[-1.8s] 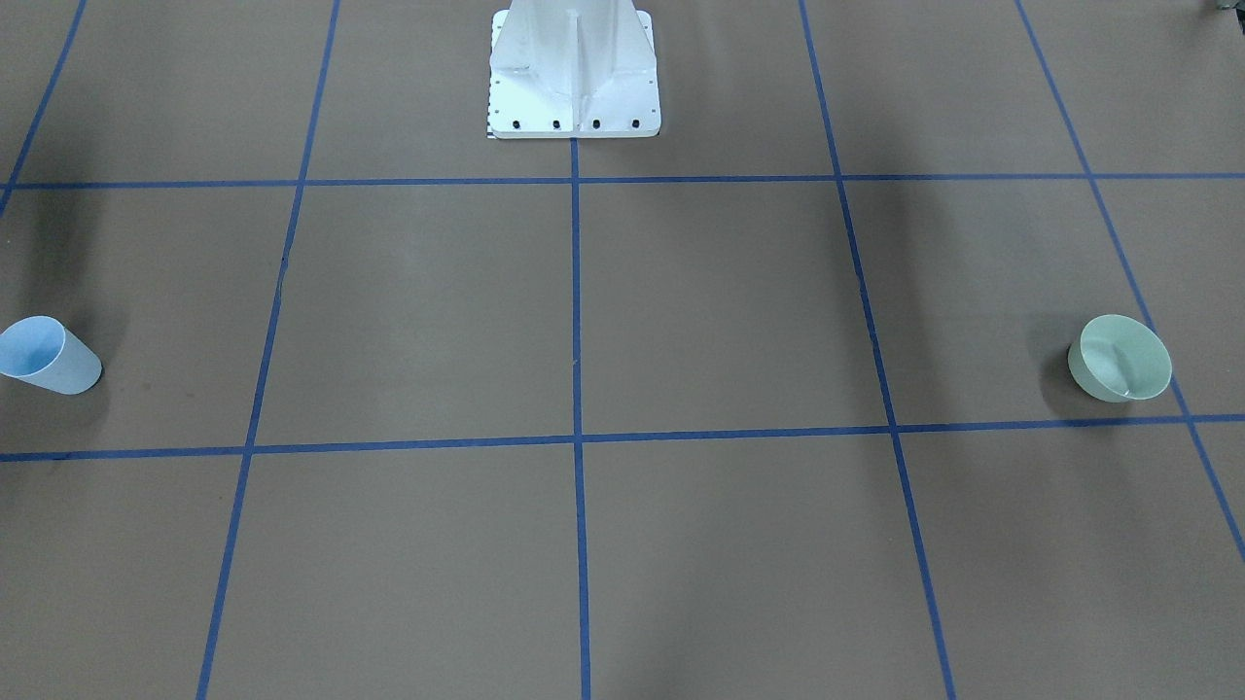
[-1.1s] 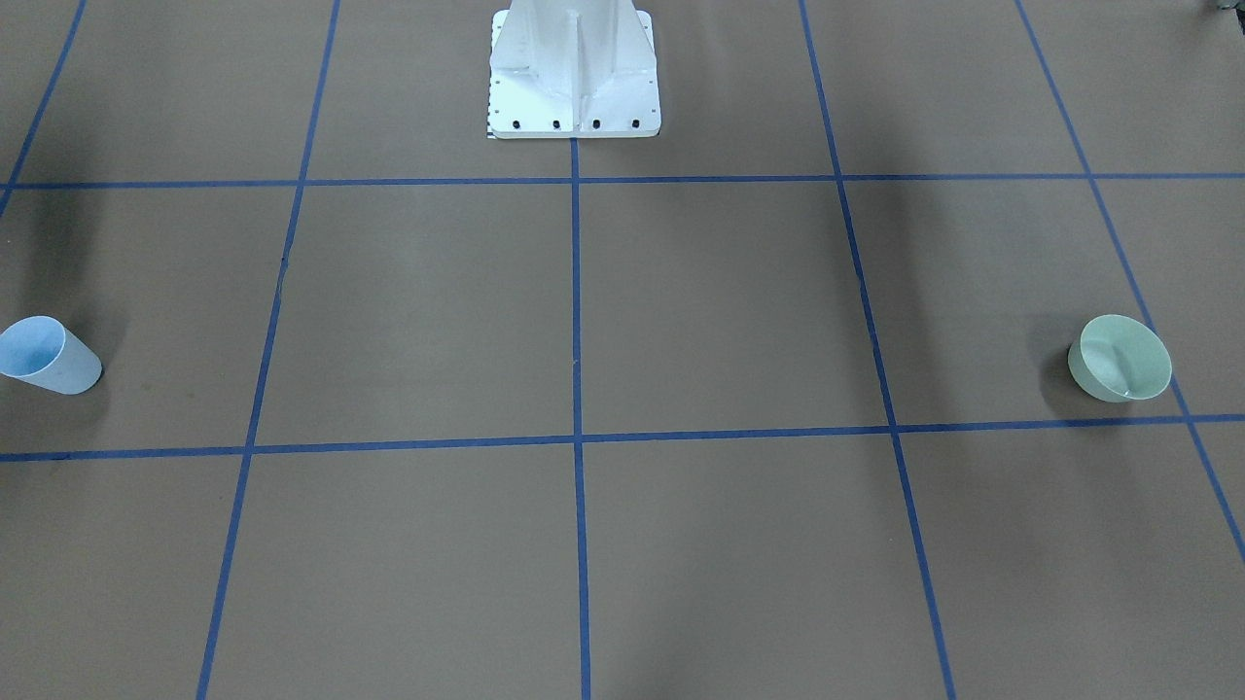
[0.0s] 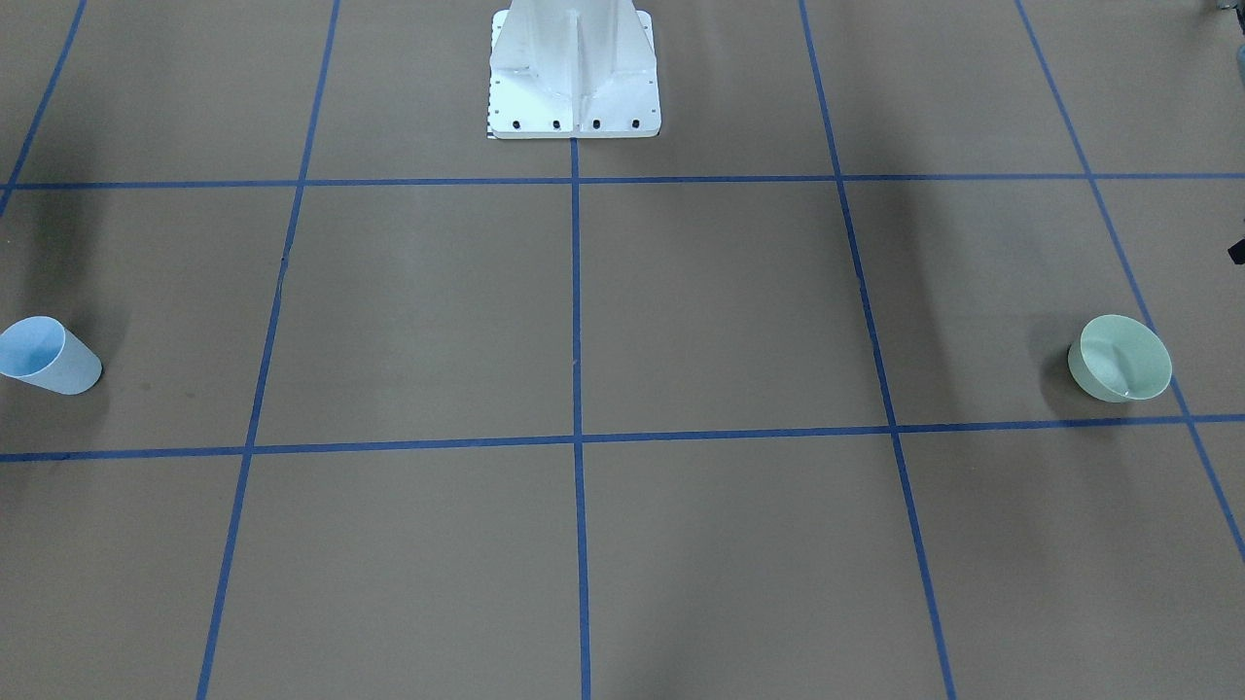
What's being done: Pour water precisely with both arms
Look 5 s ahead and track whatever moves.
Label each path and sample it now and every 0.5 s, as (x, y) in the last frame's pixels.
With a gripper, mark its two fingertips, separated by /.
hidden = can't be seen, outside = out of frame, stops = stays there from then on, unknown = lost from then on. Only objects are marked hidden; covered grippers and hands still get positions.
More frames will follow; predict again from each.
pale green bowl: (1119, 360) (1119, 360) (1118, 360) (1115, 366) (1112, 371) (1076, 372) (1018, 370) (837, 348) (686, 329) (609, 318) (562, 315)
robot's left gripper: outside/(1234, 259) outside/(1189, 332) (1220, 365)/(1156, 362) (1192, 366)/(1137, 362) (1168, 369)/(1141, 367) (1126, 375)/(1125, 375) (1065, 372)/(1063, 372) (886, 348)/(885, 349) (694, 318)/(692, 319) (610, 301)/(609, 302) (604, 310)/(603, 310)

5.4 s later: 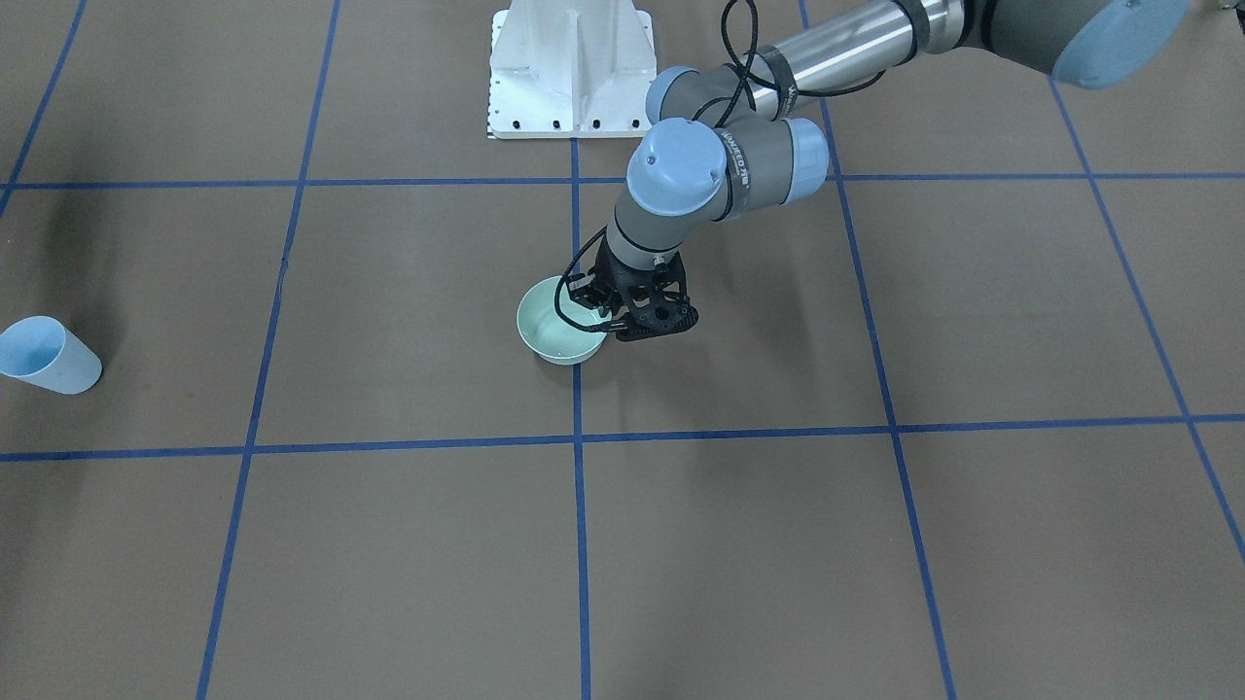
robot's left gripper: (604, 313)/(600, 314) (615, 311)/(591, 315) (657, 295)/(605, 300) (674, 291)/(622, 296) (677, 293)/(626, 299) (677, 292)/(625, 297) (678, 292)/(626, 297) (680, 292)/(627, 297) (684, 290)/(631, 296) stops
robot's right gripper: outside outside outside outside (9, 288)/outside (33, 291)/outside (42, 300)/outside (60, 307)/outside (68, 324)/outside (75, 336)/outside (88, 339)/(13, 376)

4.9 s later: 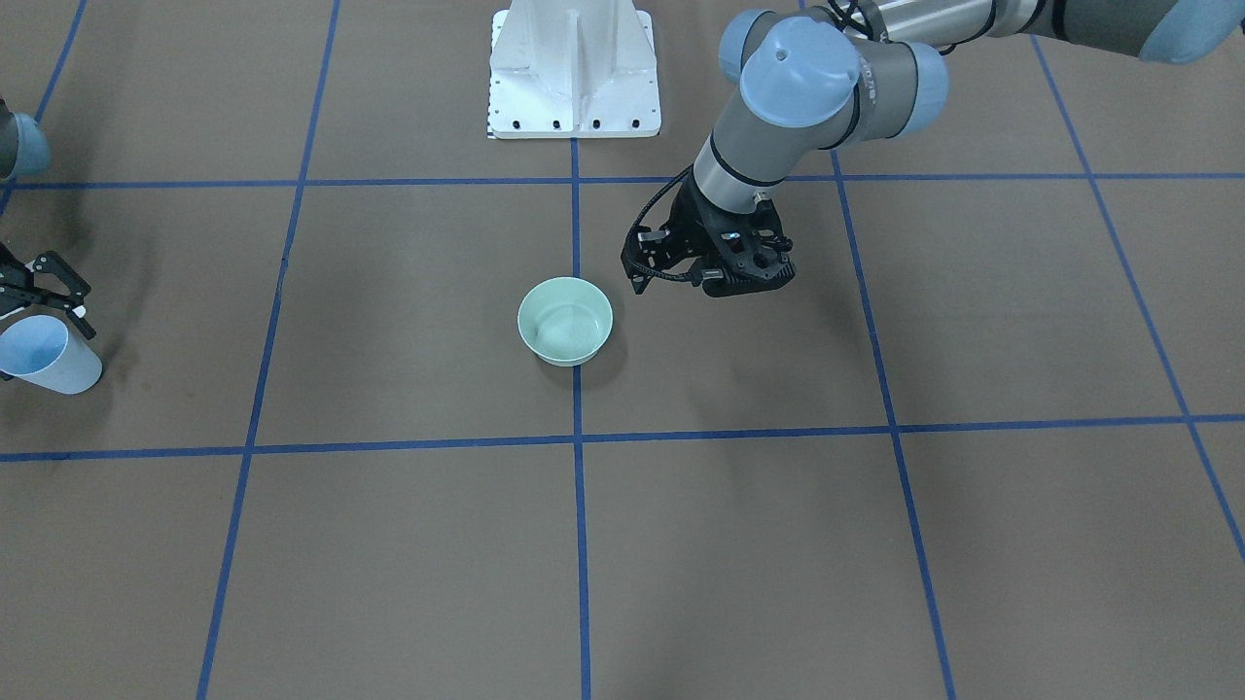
light blue cup: (49, 356) (49, 356) (49, 356) (66, 359) (87, 364) (167, 348) (285, 319) (383, 294) (453, 277) (492, 268) (499, 268)
robot's left gripper: (688, 283)/(635, 289) (690, 283)/(637, 289) (690, 284)/(637, 290) (690, 284)/(637, 290) (697, 287)/(644, 293) (752, 304)/(700, 310) (807, 321)/(755, 326) (831, 330)/(779, 335) stops
robot's right gripper: (87, 339)/(12, 376) (90, 341)/(17, 377) (89, 343)/(17, 379) (87, 349)/(25, 379) (109, 359)/(53, 388) (157, 354)/(94, 382) (296, 330)/(234, 349) (462, 283)/(405, 292) (492, 280)/(437, 283) (514, 290)/(463, 289) (518, 283)/(472, 285)

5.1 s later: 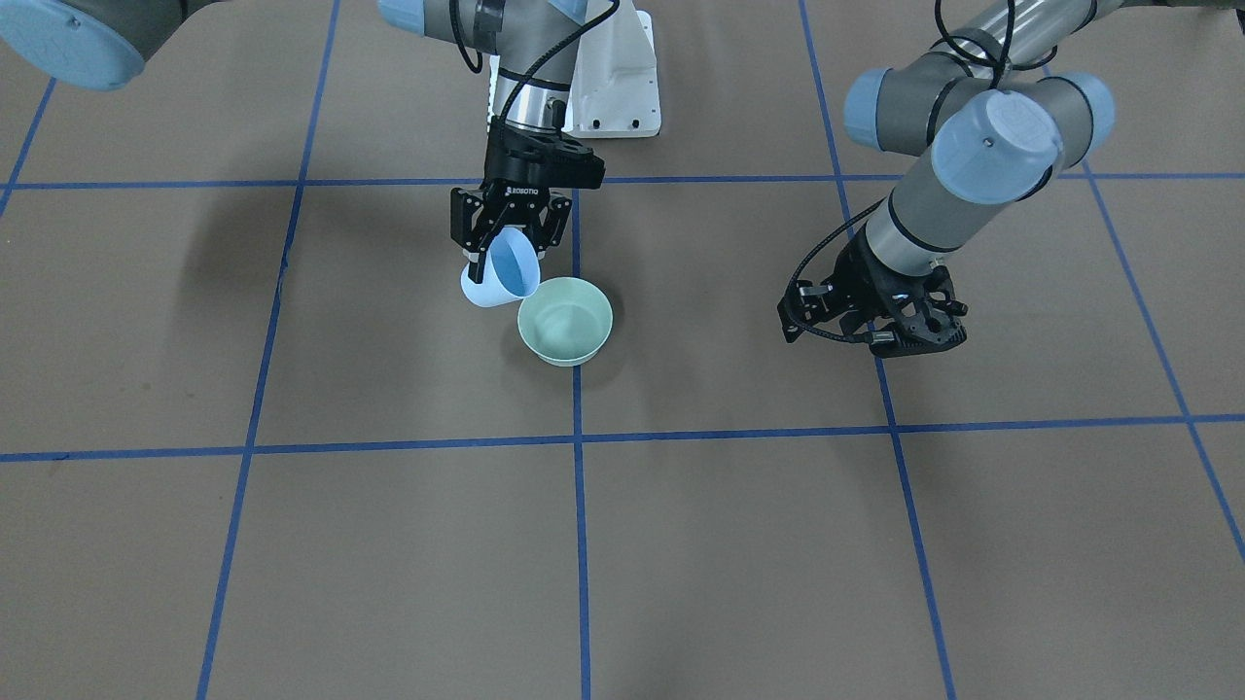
light blue cup: (500, 268) (490, 264) (479, 260) (480, 263) (490, 271) (500, 278) (496, 274) (500, 273) (507, 275) (494, 277) (402, 282)
robot's right gripper: (519, 281)/(474, 283) (511, 270)/(472, 278) (490, 263)/(456, 274) (496, 265)/(467, 278) (508, 273)/(482, 288) (513, 279)/(490, 294) (503, 276)/(481, 291) (504, 270)/(484, 285) (510, 270)/(492, 285) (524, 276)/(496, 287) (496, 264)/(448, 274)

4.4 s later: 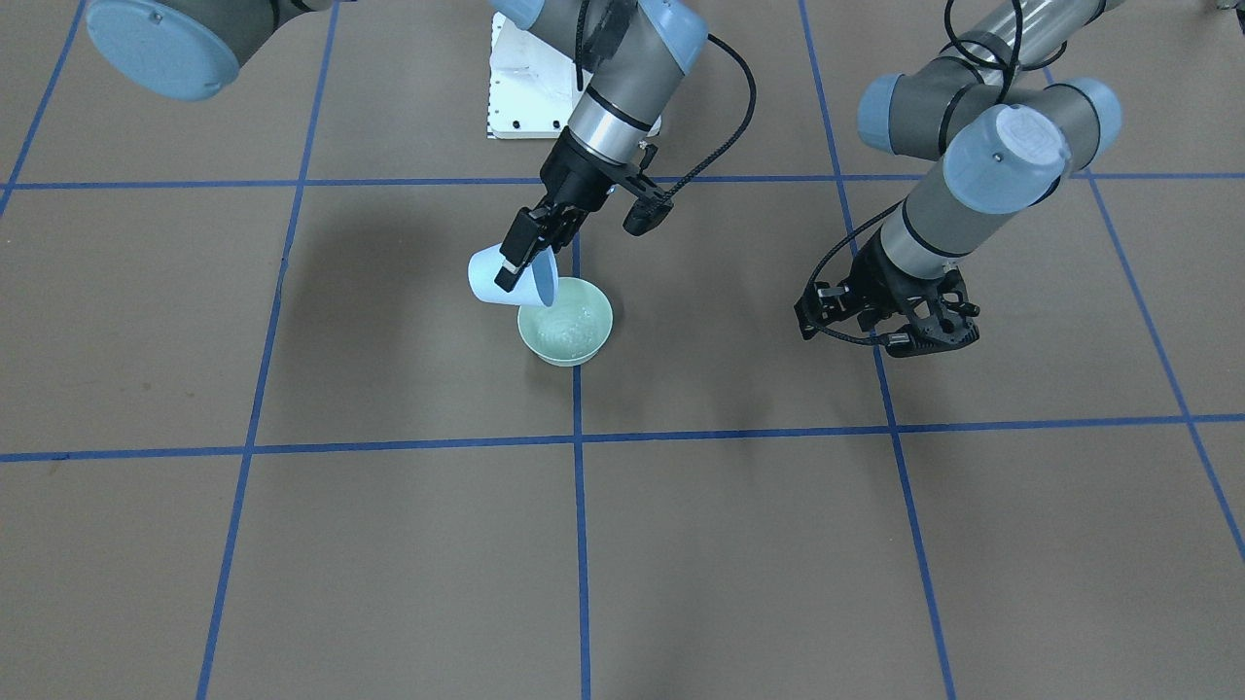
light blue cup: (514, 276) (422, 281) (331, 286) (239, 292) (146, 309) (58, 325) stops
robot's left gripper: (858, 328)/(805, 335) (858, 327)/(805, 334) (858, 326)/(804, 333) (860, 327)/(806, 334) (860, 325)/(806, 332) (860, 324)/(805, 331) (859, 323)/(804, 330) (858, 322)/(802, 329) (853, 320)/(797, 328) (782, 302)/(725, 312) (701, 290)/(643, 298)
robot's right gripper: (523, 276)/(498, 288) (503, 263)/(459, 272) (438, 279)/(384, 292) (276, 299)/(220, 314) (125, 327)/(71, 342) (87, 327)/(33, 342) (91, 319)/(17, 339) (70, 315)/outside (10, 314)/outside outside outside

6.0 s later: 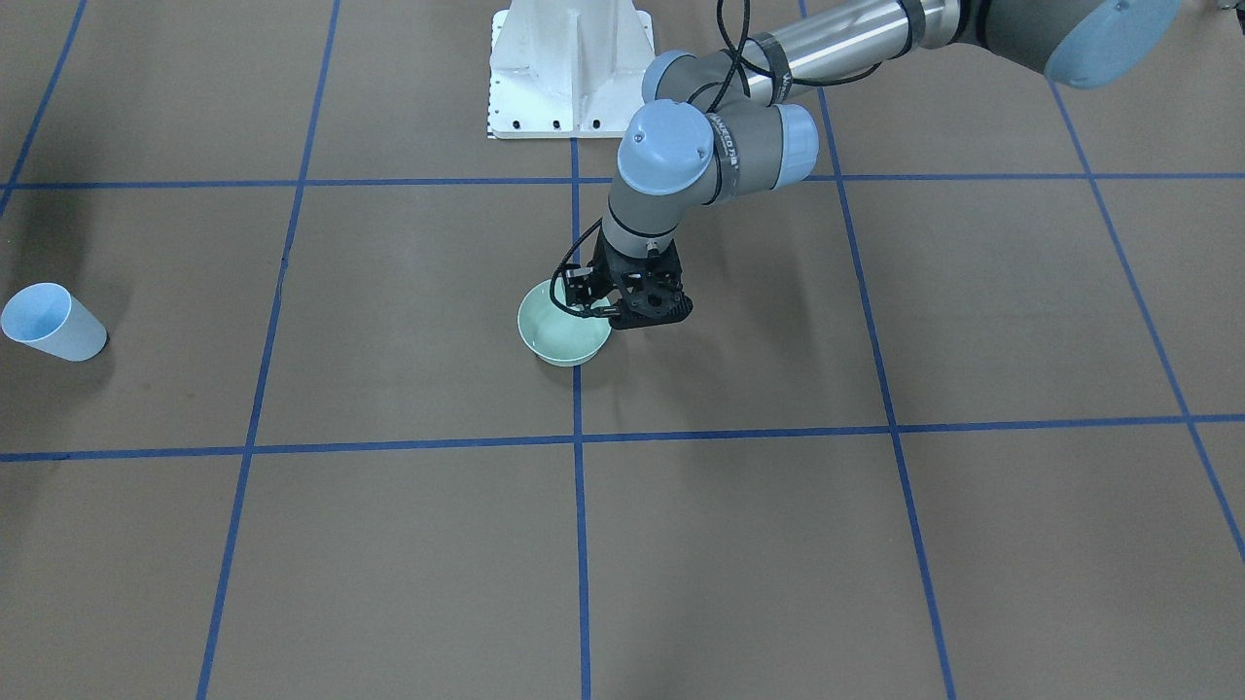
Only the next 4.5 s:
pale green bowl: (564, 321) (564, 321) (597, 323) (633, 325) (788, 312) (939, 300) (994, 311) (1015, 315) stops
robot's left gripper: (630, 309)/(581, 315) (614, 308)/(584, 311) (601, 309)/(599, 309) (708, 320)/(706, 320) (878, 305)/(876, 305) (995, 305)/(994, 305) (1045, 316)/(1044, 315) (1070, 314)/(1053, 314) (1186, 306)/(1120, 300) outside

